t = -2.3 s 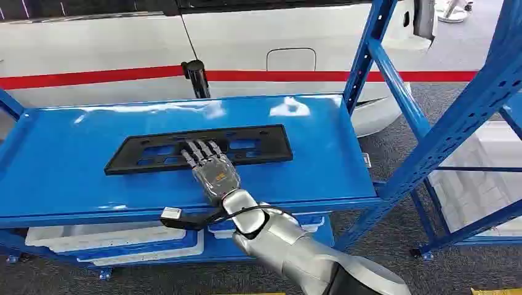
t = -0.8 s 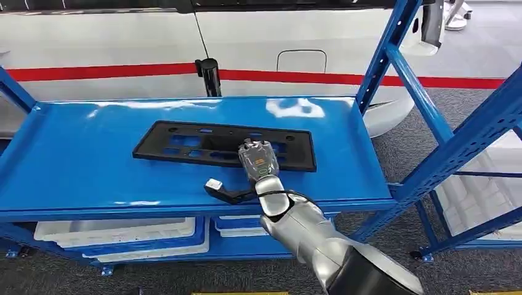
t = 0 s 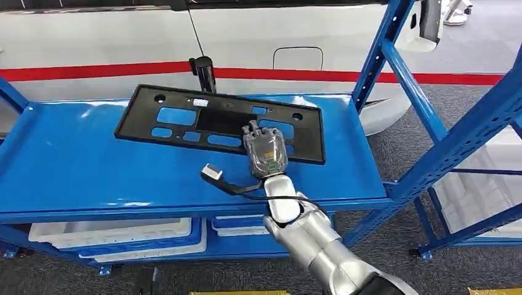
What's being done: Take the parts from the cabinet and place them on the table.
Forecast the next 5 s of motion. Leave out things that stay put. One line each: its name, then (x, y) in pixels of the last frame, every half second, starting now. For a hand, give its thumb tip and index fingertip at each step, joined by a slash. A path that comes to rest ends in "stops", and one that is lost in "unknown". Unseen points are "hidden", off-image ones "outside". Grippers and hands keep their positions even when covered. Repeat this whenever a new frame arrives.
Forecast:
black license plate holder: (222, 123) (192, 103) (162, 83) (136, 67) (125, 65) (114, 63) (109, 62) (106, 62) (103, 60) (100, 56) (96, 53)
right robot hand: (247, 145)/(245, 128) (242, 141)/(238, 121) (237, 136)/(231, 113) (229, 132)/(222, 107) (210, 128)/(203, 103) (192, 123)/(183, 100) (182, 122)/(173, 100) (177, 122)/(167, 100) (171, 118)/(162, 96) (169, 113)/(160, 91) (164, 108)/(155, 86)

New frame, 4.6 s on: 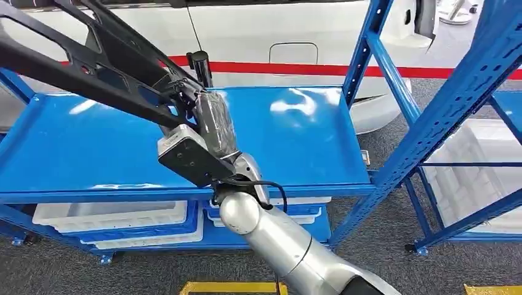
black license plate holder: (99, 55) (95, 52) (93, 55) (90, 57) (90, 57) (91, 62) (94, 66) (90, 68) (90, 66) (88, 66) (93, 67)
right robot hand: (169, 112)/(160, 90) (162, 107)/(154, 86) (156, 108)/(148, 84) (152, 109)/(144, 85) (152, 109)/(145, 85) (150, 112)/(144, 87) (156, 116)/(149, 90) (153, 117)/(146, 93) (153, 116)/(144, 91) (151, 116)/(143, 91) (157, 117)/(149, 94)

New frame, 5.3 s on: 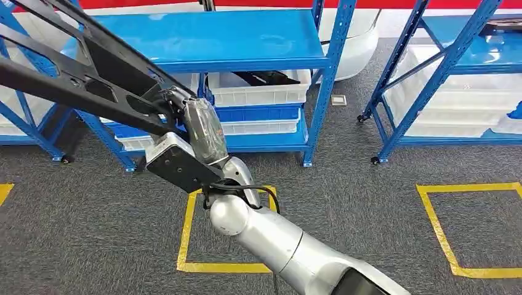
black license plate holder: (96, 67) (105, 65) (111, 64) (112, 66) (113, 68) (119, 67) (128, 64) (104, 62) (96, 74) (104, 79) (111, 75)
right robot hand: (160, 118)/(153, 95) (172, 119)/(168, 96) (181, 120)/(177, 98) (184, 123)/(180, 102) (186, 127)/(183, 106) (195, 129)/(191, 108) (208, 130)/(202, 109) (182, 122)/(174, 104) (169, 127)/(161, 108) (177, 131)/(171, 111) (189, 129)/(185, 110)

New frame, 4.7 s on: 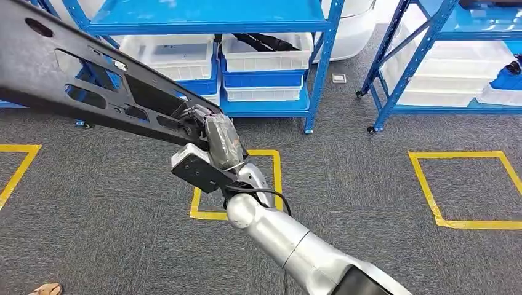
right robot hand: (184, 132)/(180, 112) (193, 127)/(188, 108) (189, 128)/(185, 108) (188, 129)/(184, 109) (191, 129)/(187, 109) (194, 130)/(191, 110) (191, 131)/(189, 109) stops

